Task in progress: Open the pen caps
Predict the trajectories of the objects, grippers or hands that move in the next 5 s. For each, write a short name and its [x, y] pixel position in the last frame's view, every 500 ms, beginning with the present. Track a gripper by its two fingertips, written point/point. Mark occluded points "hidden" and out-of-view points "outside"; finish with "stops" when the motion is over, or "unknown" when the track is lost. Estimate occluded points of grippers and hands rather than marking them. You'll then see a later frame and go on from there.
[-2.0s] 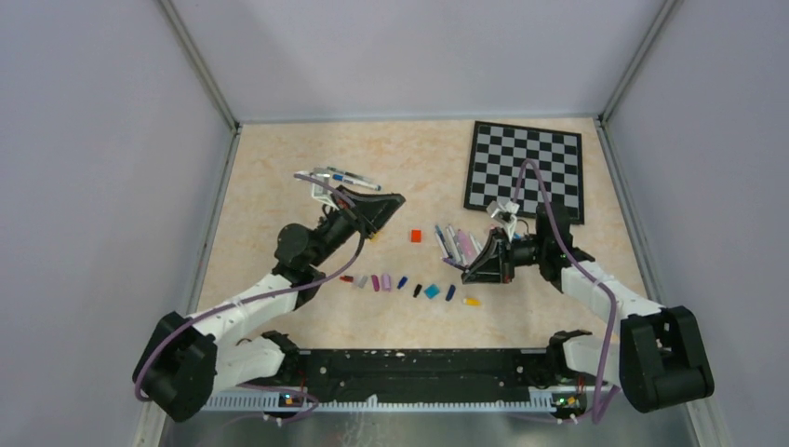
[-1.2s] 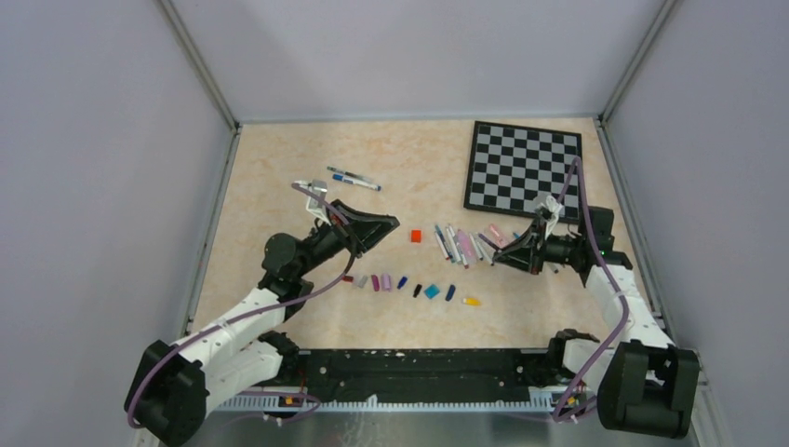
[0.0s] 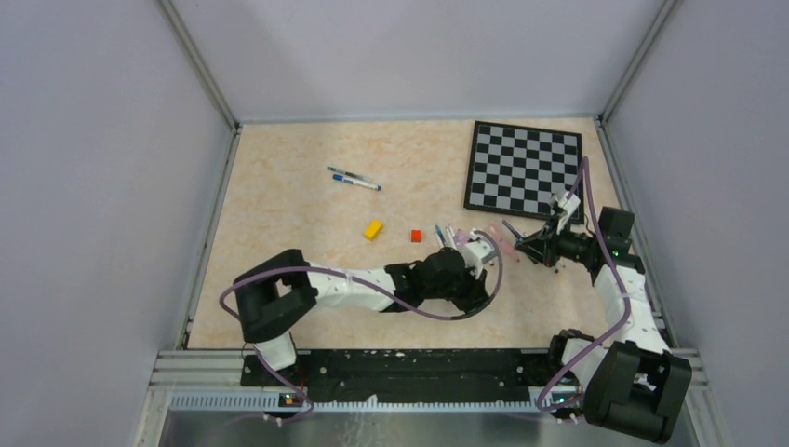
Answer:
purple pen: [517, 235] [519, 231] [527, 229] [536, 227] [536, 227] [547, 231] [561, 237] [562, 248] [561, 253] stops
robot's left gripper: [488, 299]/[489, 300] [497, 303]/[498, 304] [493, 300]/[499, 306] [489, 297]/[499, 306] [487, 296]/[498, 306] [488, 274]/[503, 287] [425, 245]/[452, 261] [405, 247]/[434, 262] [395, 236]/[426, 249] [365, 209]/[395, 212] [346, 196]/[373, 183]
robot's right gripper: [517, 243]/[517, 242] [519, 240]/[520, 240] [525, 238]/[526, 238] [536, 236]/[536, 236] [536, 237]/[537, 236] [550, 239]/[551, 239] [561, 248]/[562, 248] [562, 257]/[567, 256] [560, 256]/[568, 254] [553, 240]/[560, 237] [548, 236]/[555, 233]

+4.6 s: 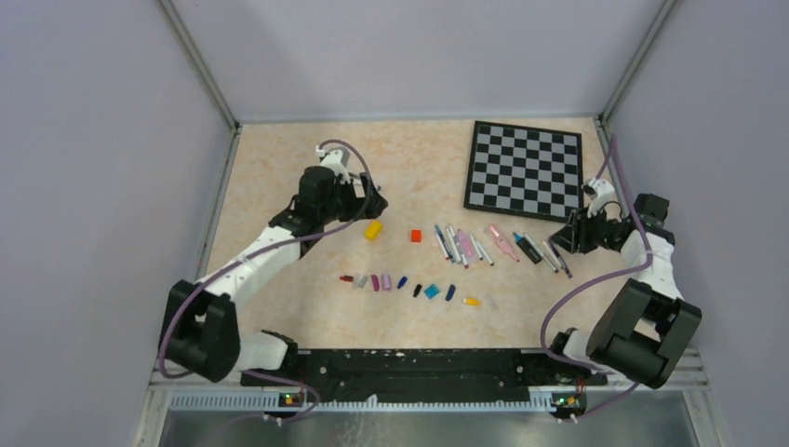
white marker with blue end: [359, 183] [359, 183] [359, 183] [359, 184] [359, 185] [342, 204] [325, 223] [346, 205] [410, 225] [445, 241] [457, 240]
blue marker cap: hidden hidden hidden hidden hidden hidden hidden [349, 175] [416, 194] [455, 212] [464, 210]
robot's left gripper: [358, 205]/[386, 203] [343, 193]/[368, 180] [345, 188]/[365, 176] [347, 189]/[364, 179] [349, 191]/[362, 183] [340, 215]/[345, 212] [323, 226]/[323, 226] [348, 208]/[348, 208] [413, 231]/[413, 231] [447, 247]/[447, 247] [458, 246]/[458, 246]
robot's right gripper: [551, 237]/[558, 234] [547, 237]/[554, 234] [547, 239]/[553, 235] [547, 239]/[553, 236] [547, 239]/[553, 236] [547, 240]/[553, 236] [546, 239]/[553, 235] [540, 240]/[546, 235] [506, 240]/[508, 232] [479, 213]/[481, 205] [466, 230]/[467, 225]

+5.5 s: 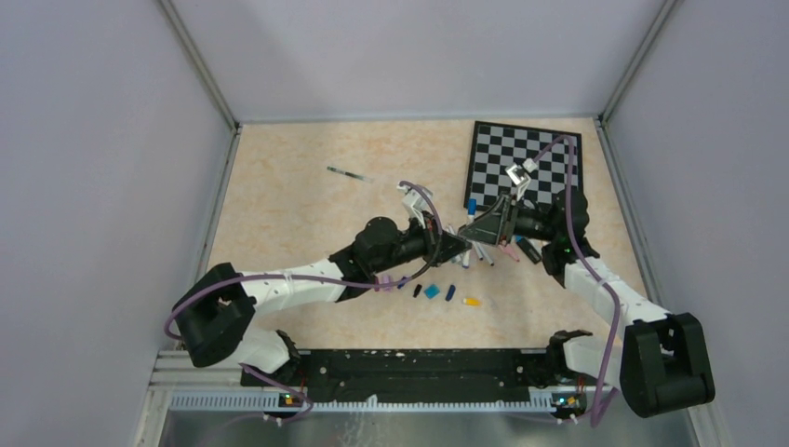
white marker with blue end: [469, 238] [469, 238] [472, 259] [474, 270] [475, 272] [475, 272] [475, 272] [495, 265] [531, 254] [567, 243] [576, 246]
blue marker cap: [472, 206] [471, 206] [469, 230] [469, 243] [470, 245] [471, 245] [472, 245] [461, 245] [442, 246] [422, 247] [415, 251]
robot's left gripper: [470, 243]/[470, 243] [466, 240]/[469, 242] [432, 225]/[452, 245] [455, 237]/[469, 254] [471, 241]/[476, 250] [476, 242]/[479, 248] [479, 244]/[480, 245] [463, 180]/[464, 182] [433, 160]/[434, 162] [420, 233]/[421, 234] [417, 250]/[418, 251]
robot's right gripper: [457, 231]/[458, 229] [457, 230]/[458, 229] [461, 254]/[461, 253] [463, 268]/[463, 266] [463, 268]/[463, 267] [463, 269]/[463, 267] [464, 270]/[463, 268] [463, 268]/[463, 266] [479, 255]/[479, 253] [554, 230]/[556, 230] [573, 244]/[575, 244]

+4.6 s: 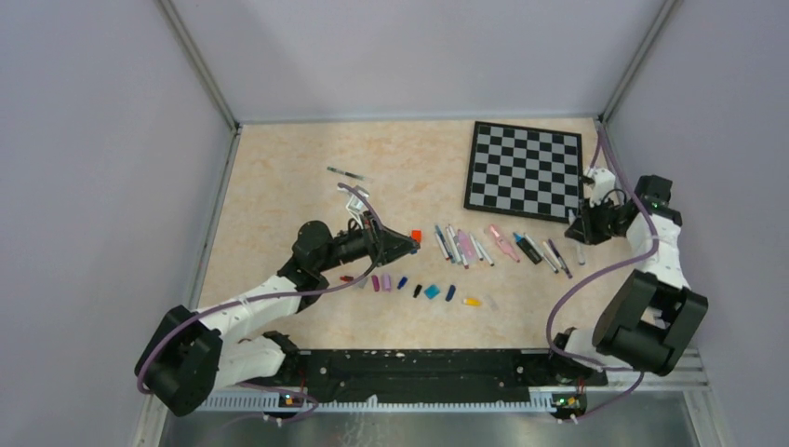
white marker with blue end: [577, 240] [576, 248] [575, 257] stops
blue marker cap: [417, 247] [415, 252] [413, 257] [425, 266] [441, 277] [465, 290] [497, 302] [507, 303] stops
robot's left gripper: [418, 241]/[419, 243] [417, 251]/[418, 252] [416, 252]/[417, 253] [421, 260]/[422, 261] [437, 270]/[438, 271] [469, 283]/[471, 285] [507, 300]/[509, 302] [509, 299]/[512, 301] [506, 296]/[514, 300] [483, 261]/[497, 271] [396, 211]/[427, 216]
robot's right gripper: [567, 232]/[569, 232] [571, 247]/[573, 247] [564, 253]/[569, 252] [565, 247]/[572, 246] [567, 238]/[574, 236] [566, 235]/[573, 234] [545, 233]/[551, 231] [541, 234]/[547, 232] stops

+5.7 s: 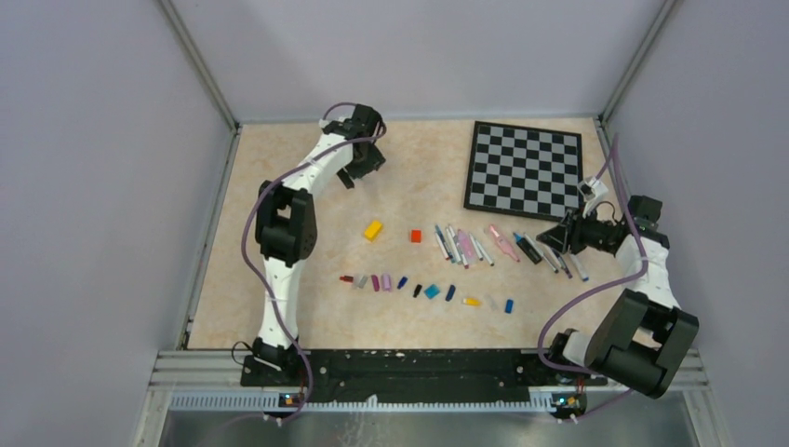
thin green pen: [346, 173] [346, 173] [346, 173] [345, 175] [337, 181] [328, 191] [322, 189] [377, 205] [439, 241] [463, 268] [469, 279]
clear pen cap: [366, 179] [366, 179] [366, 179] [364, 183] [350, 191] [334, 203] [322, 205] [371, 228] [425, 262] [446, 286] [450, 294]
robot's left gripper: [353, 185]/[373, 170] [341, 183]/[357, 169] [344, 178]/[351, 171] [346, 178]/[348, 175] [342, 183]/[345, 181] [327, 193]/[327, 193] [322, 194]/[322, 194] [377, 209]/[377, 209] [442, 253]/[442, 253] [464, 272]/[464, 272] [473, 279]/[473, 279]
robot's right gripper: [538, 236]/[544, 233] [538, 236]/[544, 233] [538, 236]/[544, 232] [539, 235]/[545, 232] [538, 236]/[544, 233] [538, 236]/[544, 232] [537, 236]/[544, 232] [513, 270]/[517, 252] [497, 269]/[491, 246] [487, 269]/[478, 247] [483, 277]/[475, 267]

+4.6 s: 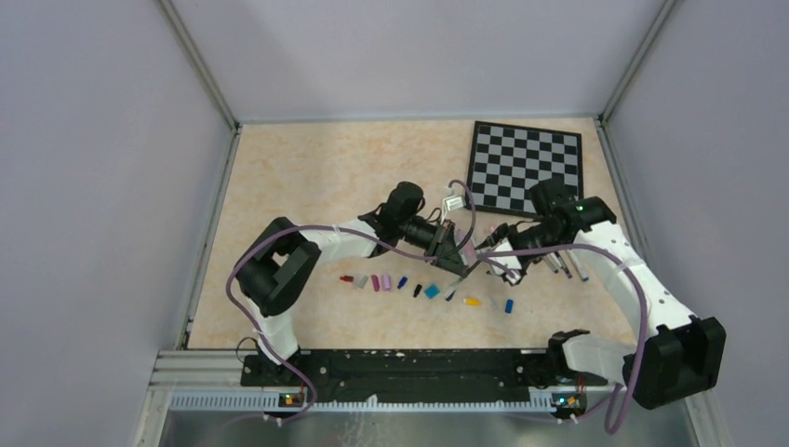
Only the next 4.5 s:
thin green pen: [466, 274] [470, 280] [475, 287] [475, 273] [470, 258] [467, 249] [469, 251] [474, 253] [519, 229] [568, 227]
clear pen cap: [449, 291] [450, 295] [455, 298] [453, 274] [449, 249] [448, 237] [445, 232] [417, 197] [401, 206] [401, 223]
robot's left gripper: [468, 274]/[468, 274] [474, 279]/[474, 279] [471, 267]/[474, 270] [435, 235]/[447, 251] [433, 231]/[439, 243] [451, 235]/[456, 242] [461, 235]/[461, 235] [405, 180]/[405, 180] [394, 198]/[394, 198] [403, 223]/[403, 223]
robot's right gripper: [485, 271]/[475, 251] [481, 276]/[476, 270] [479, 283]/[479, 282] [482, 276]/[482, 275] [471, 268]/[471, 267] [470, 259]/[470, 258] [469, 259]/[469, 259] [469, 266]/[469, 265] [511, 238]/[512, 238] [570, 231]/[570, 231]

